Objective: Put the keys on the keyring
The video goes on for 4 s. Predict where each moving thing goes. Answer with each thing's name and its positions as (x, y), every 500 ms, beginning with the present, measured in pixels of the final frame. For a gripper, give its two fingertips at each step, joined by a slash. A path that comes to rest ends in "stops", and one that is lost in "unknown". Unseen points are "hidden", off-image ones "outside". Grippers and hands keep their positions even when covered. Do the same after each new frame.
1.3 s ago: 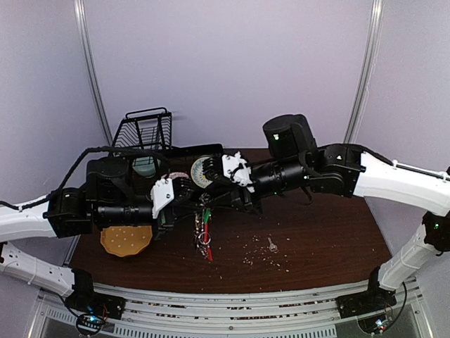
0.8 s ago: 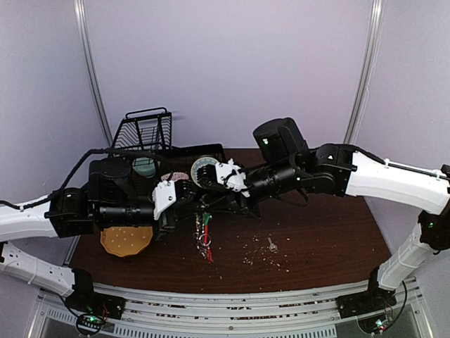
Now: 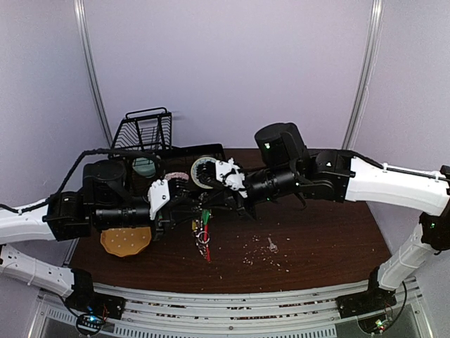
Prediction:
large keyring with red grip and keys: (202, 232) (207, 233) (218, 225) (232, 214) (258, 213) (277, 221) (271, 223) (267, 222) (267, 222)
left gripper: (200, 202)/(200, 209) (197, 203)/(197, 209) (195, 202)/(196, 208) (194, 201)/(195, 208) (190, 199)/(192, 207) (183, 196)/(188, 205) (174, 192)/(179, 197) (146, 194)/(151, 198) (112, 200)/(118, 206)
right gripper: (199, 201)/(200, 206) (196, 201)/(200, 206) (208, 194)/(212, 199) (225, 185)/(227, 190) (258, 192)/(258, 197) (275, 205)/(275, 212) (282, 188)/(287, 199) (321, 181)/(321, 196) (361, 194)/(354, 211)

